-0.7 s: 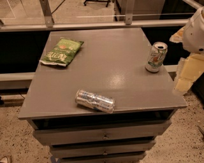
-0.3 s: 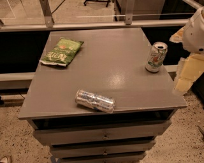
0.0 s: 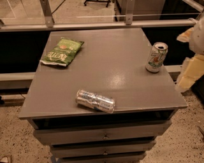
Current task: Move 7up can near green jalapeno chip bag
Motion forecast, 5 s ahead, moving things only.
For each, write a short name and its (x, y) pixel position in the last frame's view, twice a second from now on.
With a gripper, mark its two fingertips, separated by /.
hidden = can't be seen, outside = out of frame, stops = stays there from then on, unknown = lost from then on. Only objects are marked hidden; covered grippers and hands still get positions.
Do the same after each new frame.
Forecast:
7up can: (157, 57) (157, 57) (156, 57) (156, 57) (156, 57) (155, 55) (153, 54) (152, 53) (135, 47) (113, 42) (95, 42)
robot gripper: (179, 90)/(178, 39) (177, 84)/(186, 38) (170, 78)/(181, 41) (161, 73)/(169, 45) (151, 67)/(157, 50) (149, 63)/(155, 49) (147, 59)/(153, 48) (145, 57)/(151, 47) (128, 52)/(134, 42) (107, 48)/(112, 36) (90, 48)/(95, 37)

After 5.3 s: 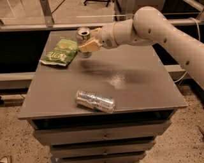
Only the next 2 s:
7up can: (84, 43) (82, 44) (81, 46) (80, 47) (82, 48)
robot gripper: (79, 49)/(83, 37) (77, 50)/(81, 39) (76, 51)/(81, 40) (74, 53)/(80, 39) (74, 58)/(83, 34)

